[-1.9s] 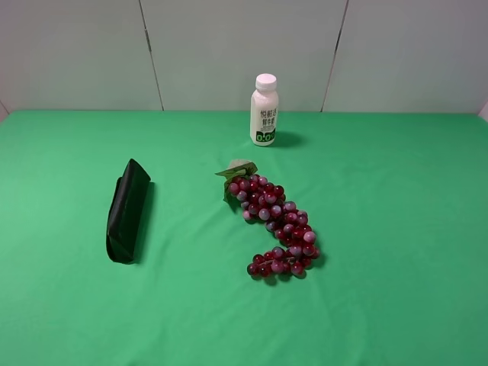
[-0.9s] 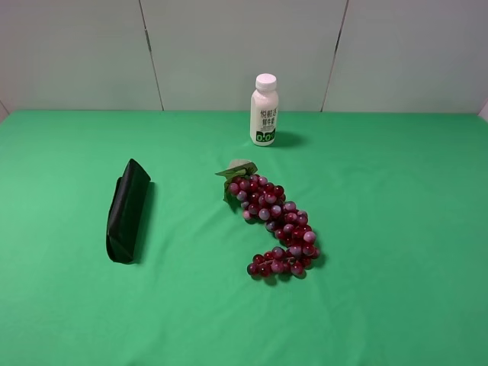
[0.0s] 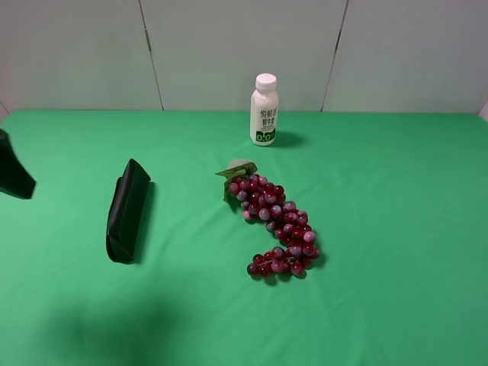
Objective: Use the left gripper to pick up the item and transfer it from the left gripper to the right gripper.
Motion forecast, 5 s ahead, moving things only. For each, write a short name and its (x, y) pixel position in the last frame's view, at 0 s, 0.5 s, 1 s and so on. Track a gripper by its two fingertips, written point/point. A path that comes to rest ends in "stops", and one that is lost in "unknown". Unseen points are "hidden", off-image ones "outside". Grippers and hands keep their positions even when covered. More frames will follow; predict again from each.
black leather glasses case: (127, 211) (127, 211) (127, 211) (127, 211) (128, 211) (133, 210) (137, 209) (143, 200) (137, 189) (136, 158) (160, 147)
left gripper: (0, 202)/(31, 193) (23, 217)/(102, 210) (67, 235)/(140, 228) (88, 249)/(155, 244) (96, 252)/(157, 247) (107, 253)/(148, 249) (118, 254)/(138, 250) (120, 244)/(135, 241) (101, 231)/(114, 231) (92, 197)/(103, 203) (110, 182)/(119, 191)

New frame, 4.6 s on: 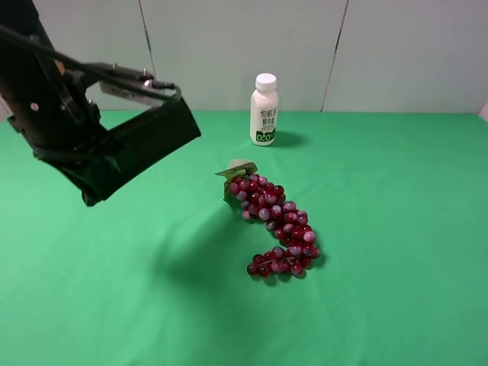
black leather glasses case: (136, 150) (166, 147) (195, 143) (218, 142) (216, 151) stops
left gripper: (91, 189)/(102, 196) (114, 181)/(123, 190) (137, 172)/(144, 184) (155, 165)/(160, 179) (153, 163)/(155, 177) stops
right gripper: outside outside outside outside outside (460, 232)/(479, 181) (386, 216)/(430, 165) (319, 203)/(356, 156) (287, 183)/(321, 144) (269, 172)/(302, 138) (266, 163)/(300, 129)

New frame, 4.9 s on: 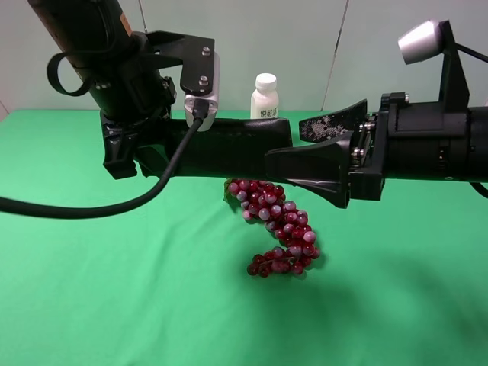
black leather glasses case: (217, 148) (217, 148) (217, 148) (215, 150) (214, 152) (213, 155) (213, 156) (213, 156) (213, 156) (214, 159) (219, 158)
left gripper: (156, 160)/(157, 174) (156, 160)/(157, 174) (156, 160)/(157, 174) (154, 161)/(156, 175) (155, 155)/(156, 178) (163, 126)/(161, 183) (142, 107)/(147, 179) (64, 69)/(90, 146) outside outside outside
right gripper: (266, 164)/(300, 130) (263, 157)/(298, 122) (214, 176)/(253, 134) (226, 166)/(249, 139) (235, 158)/(245, 144) (234, 161)/(244, 146) (233, 162)/(244, 146) (233, 162)/(244, 146) (233, 162)/(244, 147) (234, 164)/(245, 149) (239, 162)/(249, 147)

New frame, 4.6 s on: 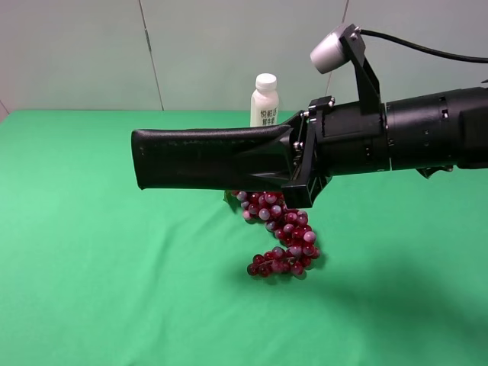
black leather glasses case: (214, 159) (220, 157) (226, 155) (245, 142) (269, 125) (321, 119) (369, 129) (391, 154) (398, 171) (402, 176) (420, 196)
right gripper: (234, 165)/(245, 149) (239, 162)/(250, 147) (244, 159)/(254, 145) (260, 146)/(270, 133) (278, 130)/(288, 119) (322, 124)/(332, 115) (368, 134)/(377, 125) (392, 156)/(400, 147) (394, 170)/(406, 161) (392, 176)/(411, 164) (392, 183)/(422, 167)

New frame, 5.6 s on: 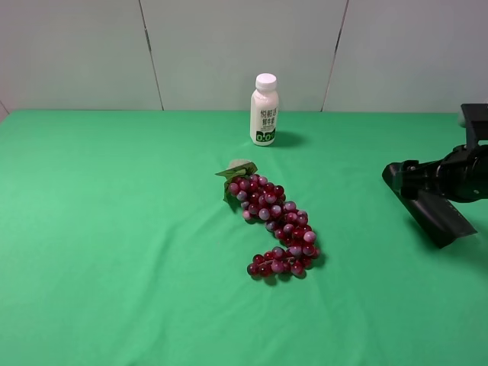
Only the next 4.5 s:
right gripper: (395, 183)/(429, 166) (407, 150)/(442, 136) (418, 120)/(454, 109) (418, 100)/(457, 92) (418, 105)/(462, 96) (451, 146)/(486, 131) (482, 197)/(486, 172) outside outside outside

